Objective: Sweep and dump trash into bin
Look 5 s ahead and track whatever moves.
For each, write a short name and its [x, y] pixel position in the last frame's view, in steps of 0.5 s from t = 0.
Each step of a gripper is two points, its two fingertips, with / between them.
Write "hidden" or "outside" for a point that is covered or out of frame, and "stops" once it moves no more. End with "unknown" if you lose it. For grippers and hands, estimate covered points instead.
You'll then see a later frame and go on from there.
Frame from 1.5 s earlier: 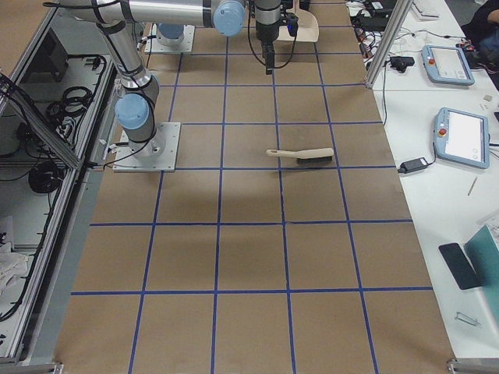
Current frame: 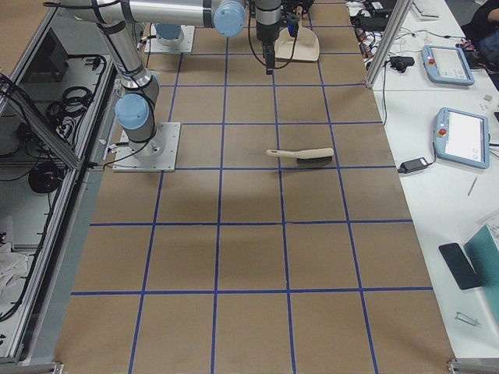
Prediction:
robot's left gripper: [302, 18]/[296, 18] [301, 19]/[295, 19] [306, 14]/[293, 14] outside/[289, 0] outside outside outside outside stops

